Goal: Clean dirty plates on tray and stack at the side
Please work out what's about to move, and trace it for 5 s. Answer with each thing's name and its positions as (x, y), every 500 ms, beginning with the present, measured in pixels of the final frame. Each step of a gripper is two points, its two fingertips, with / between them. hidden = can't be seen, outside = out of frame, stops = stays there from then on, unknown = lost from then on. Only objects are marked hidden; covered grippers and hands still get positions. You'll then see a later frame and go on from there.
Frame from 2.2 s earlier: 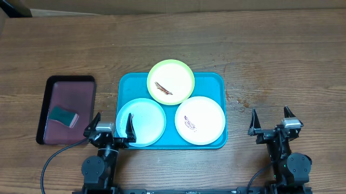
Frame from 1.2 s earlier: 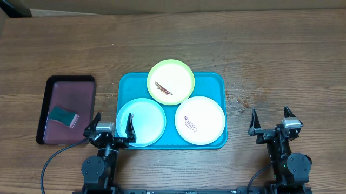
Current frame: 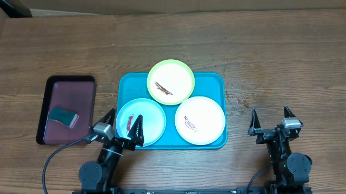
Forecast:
robot's left gripper: (115, 109)/(140, 115) (92, 108)/(124, 109) (84, 101)/(114, 93) (46, 135)/(60, 108) (61, 134)/(70, 111) (45, 135)/(57, 110) (63, 132)/(71, 113) (62, 126)/(69, 112) (65, 129)/(75, 109) (69, 123)/(70, 122) (60, 131)/(73, 109)

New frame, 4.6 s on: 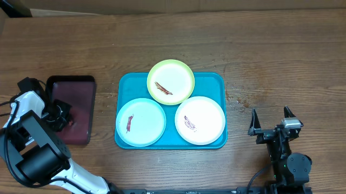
robot's left gripper: (69, 123)/(69, 122) (58, 130)/(71, 109) (55, 122)/(62, 109) (53, 127)/(64, 109) (68, 121)/(68, 120) (65, 129)/(77, 108) (74, 121)/(74, 120) (57, 125)/(69, 104) (57, 115)/(59, 114) (56, 129)/(69, 108) (66, 120)/(70, 114)

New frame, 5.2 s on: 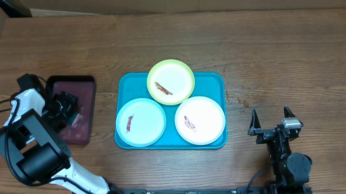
green and pink sponge: (69, 117) (69, 116) (71, 116) (71, 114) (70, 113) (68, 106) (50, 95) (53, 105) (57, 108) (58, 104) (59, 100)
robot's left gripper: (65, 127)/(76, 106) (75, 119)/(75, 119) (67, 124)/(78, 102) (71, 114)/(71, 114) (64, 108)/(65, 108) (56, 95)/(56, 95) (50, 93)/(50, 93) (60, 106)/(60, 106) (38, 87)/(38, 87) (53, 96)/(53, 96) (69, 110)/(69, 110)

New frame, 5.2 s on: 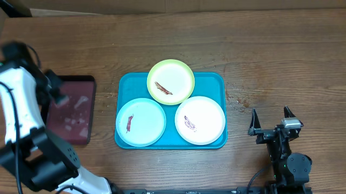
green and pink sponge: (59, 99) (87, 96) (140, 116) (149, 125) (144, 125) (142, 123) stops
robot's left gripper: (57, 95)/(57, 94) (91, 87)/(91, 87) (149, 113)/(149, 113) (146, 121)/(146, 121) (128, 122)/(153, 114) (105, 88)/(133, 74) (81, 102)/(105, 81) (86, 109)/(109, 88) (87, 110)/(110, 89) stops
robot's right gripper: (254, 109)/(284, 107) (254, 109)/(284, 107) (254, 109)/(284, 107) (254, 109)/(284, 107) (254, 109)/(284, 107) (254, 109)/(284, 107) (251, 108)/(283, 101) (238, 125)/(264, 101) (226, 100)/(232, 65) (208, 70)/(226, 73) (201, 79)/(227, 81)

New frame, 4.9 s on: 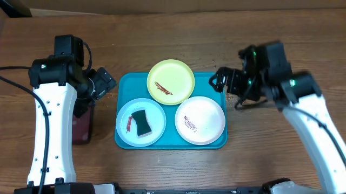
robot's left gripper: (88, 108)/(111, 87) (91, 108)/(113, 87) (91, 107)/(114, 87) (91, 107)/(114, 87) (91, 108)/(114, 88) (91, 107)/(113, 89) (110, 106)/(126, 95) (128, 118)/(143, 109) (134, 121)/(147, 115) (138, 123)/(146, 119) (131, 122)/(144, 117)
robot's right gripper: (209, 82)/(233, 87) (159, 102)/(181, 90) (160, 106)/(171, 102) (164, 109)/(170, 108) (163, 113)/(169, 111) (166, 115)/(168, 114) stops

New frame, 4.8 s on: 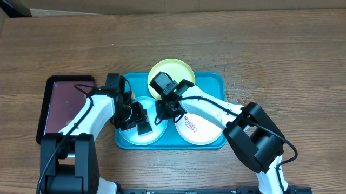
green and pink sponge: (143, 122) (143, 122) (143, 122) (143, 122) (143, 122) (138, 124) (127, 127) (137, 112) (143, 119) (130, 113) (118, 107)
robot's left gripper: (135, 125)/(147, 120) (131, 122)/(144, 117) (135, 122)/(147, 118) (135, 122)/(146, 119) (138, 123)/(144, 121) (135, 120)/(135, 120) (124, 120)/(124, 120) (130, 101)/(131, 101) (143, 117)/(143, 117) (113, 122)/(114, 122) (133, 105)/(133, 105)

